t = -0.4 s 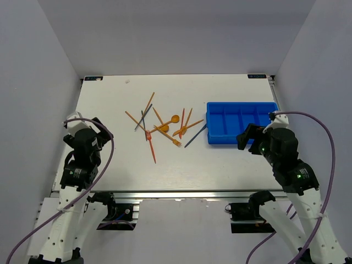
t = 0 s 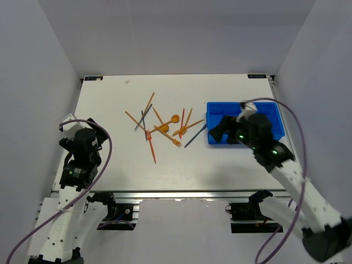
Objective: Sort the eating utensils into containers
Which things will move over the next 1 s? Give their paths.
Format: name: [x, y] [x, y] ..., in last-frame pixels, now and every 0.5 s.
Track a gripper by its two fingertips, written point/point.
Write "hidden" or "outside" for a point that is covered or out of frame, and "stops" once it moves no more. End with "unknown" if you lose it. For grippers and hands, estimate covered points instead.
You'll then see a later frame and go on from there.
robot's right gripper: [209, 131]/[224, 131] [141, 138]/[150, 134] [151, 145]/[155, 143]

